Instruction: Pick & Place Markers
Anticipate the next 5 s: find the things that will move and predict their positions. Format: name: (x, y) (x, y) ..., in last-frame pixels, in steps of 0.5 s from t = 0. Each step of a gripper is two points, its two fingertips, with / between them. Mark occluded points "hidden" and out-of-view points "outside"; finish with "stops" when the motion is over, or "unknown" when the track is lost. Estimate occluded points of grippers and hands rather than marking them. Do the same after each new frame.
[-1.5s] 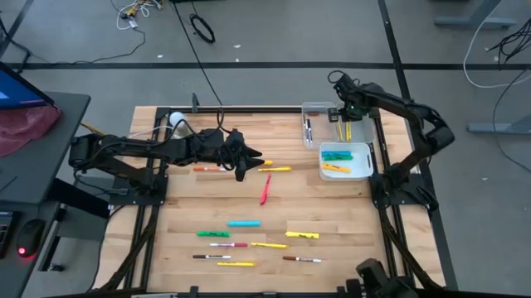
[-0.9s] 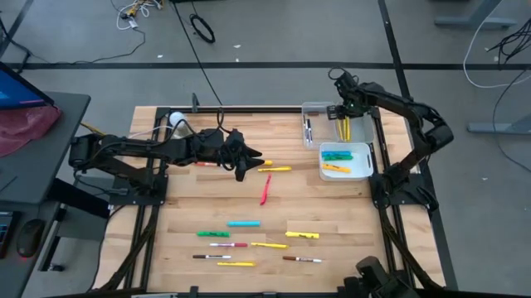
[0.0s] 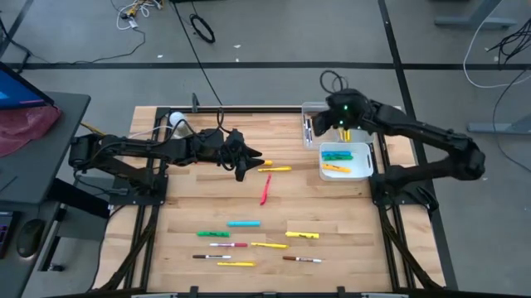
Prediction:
robot's left gripper: (262, 155)/(264, 161) (262, 154)/(264, 160) (262, 154)/(265, 159) (263, 147)/(266, 151) (257, 150)/(260, 157) (245, 154)/(249, 162) (254, 159)/(256, 170) (251, 157)/(252, 167) (250, 163)/(250, 168) (248, 166)/(249, 169) (262, 167)/(262, 170)
robot's right gripper: (311, 118)/(318, 114) (295, 131)/(299, 126) (293, 136)/(298, 131) (293, 136)/(298, 130) (293, 136)/(298, 130) (292, 137)/(297, 131) (292, 142)/(296, 136) (292, 144)/(296, 138) (293, 146)/(297, 139) (299, 152)/(304, 146) (287, 166)/(290, 159)

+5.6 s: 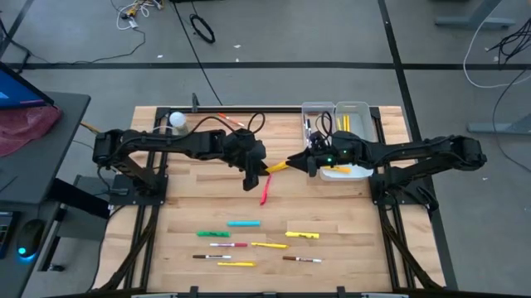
orange-yellow highlighter: (277, 166) (277, 166) (277, 165) (275, 164) (272, 167) (270, 170) (270, 170) (276, 169) (304, 164) (332, 159) (345, 157)
robot's right gripper: (286, 163)/(287, 159) (286, 163)/(287, 160) (286, 162)/(288, 158) (286, 163)/(289, 159) (282, 168)/(286, 165) (277, 171)/(279, 169) (276, 169)/(278, 168) (277, 168)/(278, 168) (286, 170)/(286, 170) (336, 162)/(337, 162) (342, 154)/(344, 154)

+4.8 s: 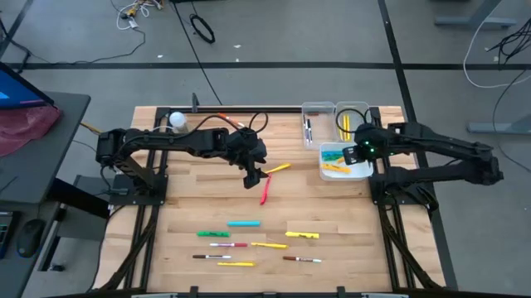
orange-yellow highlighter: (349, 156) (339, 157) (333, 158) stops
yellow pen: (275, 170) (275, 170) (275, 170) (275, 170) (275, 170) (275, 170) (275, 170) (275, 169) (278, 152) (284, 139) (290, 132)
robot's left gripper: (265, 163)/(267, 176) (265, 163)/(268, 176) (265, 163)/(267, 176) (264, 161)/(268, 173) (261, 160)/(268, 170) (275, 166)/(278, 173) (273, 166)/(275, 173) (274, 168)/(275, 169) (279, 153)/(279, 154) (281, 136)/(282, 138) (291, 134)/(291, 135)
robot's right gripper: (352, 156)/(354, 156) (335, 158)/(336, 158) (334, 161)/(341, 161) (320, 139)/(324, 137) (311, 135)/(312, 132) (311, 134)/(312, 133) (311, 135)/(312, 133) (311, 135)/(312, 133) (312, 135)/(312, 134) (313, 127)/(314, 125) (316, 124)/(315, 117)

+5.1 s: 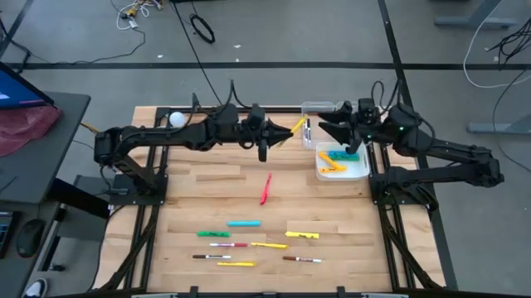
yellow pen: (291, 132) (292, 125) (293, 124) (294, 126) (315, 124) (341, 121) (348, 122) (349, 123) (350, 124) hidden (350, 125)
robot's left gripper: (292, 132)/(292, 133) (293, 124)/(293, 126) (294, 124)/(294, 125) (294, 126)/(294, 127) (294, 124)/(294, 127) (291, 124)/(293, 132) (291, 127)/(293, 135) (291, 127)/(293, 135) (288, 121)/(290, 128) (237, 155)/(242, 161) (223, 183)/(228, 188)
robot's right gripper: (319, 123)/(318, 114) (330, 107)/(332, 96) (306, 123)/(308, 113) (298, 117)/(298, 106) (297, 114)/(297, 113) (337, 97)/(339, 96) (347, 101)/(349, 101) (341, 113)/(344, 113) (338, 104)/(345, 103) (311, 127)/(314, 124) (291, 156)/(293, 152)

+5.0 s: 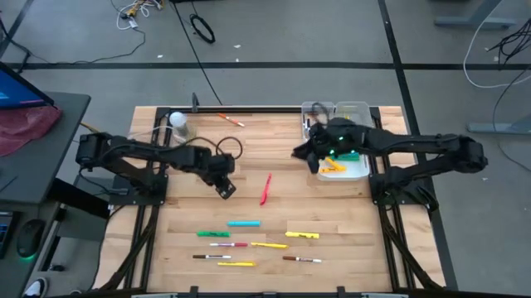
pink-red pen: (265, 190) (265, 190) (265, 190) (265, 190) (266, 187) (282, 155) (312, 132) (346, 125) (343, 127) stops
robot's left gripper: (223, 183)/(228, 188) (219, 192)/(224, 199) (218, 184)/(224, 190) (222, 184)/(228, 189) (223, 183)/(229, 187) (221, 162)/(227, 168) (227, 148)/(232, 154) (228, 140)/(233, 146) (227, 139)/(233, 145) (227, 140)/(233, 145) (230, 157)/(234, 164)
robot's right gripper: (291, 156)/(293, 152) (269, 180)/(272, 172) (272, 189)/(269, 178) (270, 193)/(264, 185) (269, 189)/(268, 188) (273, 165)/(274, 165) (346, 122)/(347, 121) (349, 129)/(350, 129) (345, 129)/(347, 129) (338, 116)/(347, 114) (309, 145)/(315, 140)

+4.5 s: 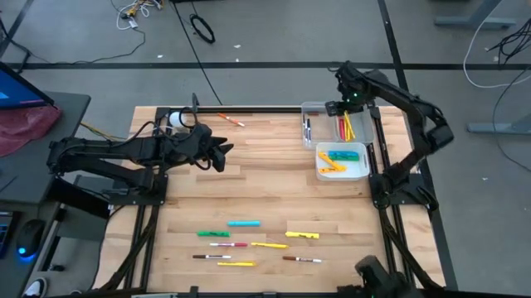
light blue highlighter: (244, 223) (244, 223) (244, 223) (244, 223) (244, 223) (246, 215) (249, 192) (261, 177) (272, 163) hidden hidden
robot's left gripper: (227, 140)/(233, 145) (230, 157)/(234, 164) (220, 186)/(223, 193) (238, 214)/(241, 223) (239, 218)/(241, 226) (241, 218)/(241, 222) (244, 190)/(245, 193) (270, 165)/(271, 168) (273, 163)/(274, 166) (274, 165)/(274, 170) (273, 164)/(275, 173)
robot's right gripper: (338, 116)/(347, 114) (309, 145)/(315, 140) (302, 196)/(305, 190) (304, 220)/(305, 210) (309, 218)/(310, 210) (301, 202)/(304, 196) (288, 182)/(291, 178) (279, 172)/(282, 163) (277, 160)/(278, 150) (273, 157)/(274, 152) (292, 152)/(292, 150)

